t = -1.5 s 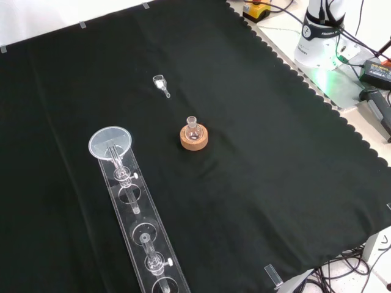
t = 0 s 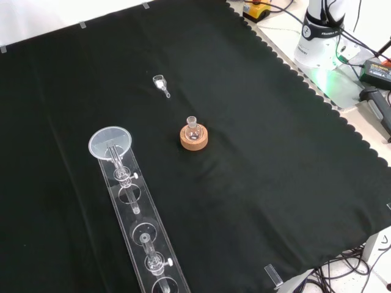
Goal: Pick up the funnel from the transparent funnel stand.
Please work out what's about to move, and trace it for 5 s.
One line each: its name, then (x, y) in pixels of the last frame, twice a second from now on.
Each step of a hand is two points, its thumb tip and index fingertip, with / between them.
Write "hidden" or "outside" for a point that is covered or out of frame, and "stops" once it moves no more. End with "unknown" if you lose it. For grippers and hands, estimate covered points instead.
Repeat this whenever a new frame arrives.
translucent plastic funnel: (111, 145) (111, 145) (111, 145) (111, 145) (111, 145) (111, 145) (111, 145) (109, 145) (111, 143) (118, 141) (124, 138)
glass separatory funnel with white stopcock: (124, 178) (124, 178) (124, 178) (124, 178) (124, 178) (124, 178) (124, 178) (124, 178) (126, 178) (129, 176) (131, 175)
white robot hand: outside outside outside (123, 84)/(45, 67) (127, 116)/(54, 103) (132, 148)/(63, 139) (135, 158)/(72, 151) (136, 160)/(76, 153) (137, 162)/(82, 153) (137, 161)/(90, 150) (138, 160)/(98, 146)

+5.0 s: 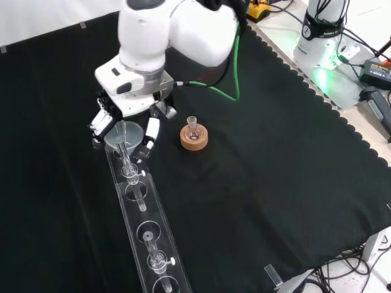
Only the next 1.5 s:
translucent plastic funnel: (124, 138) (131, 95) (145, 38) (179, 7)
white robot hand: (138, 160)/(98, 146) (145, 113)/(100, 92) (152, 64)/(104, 43) outside

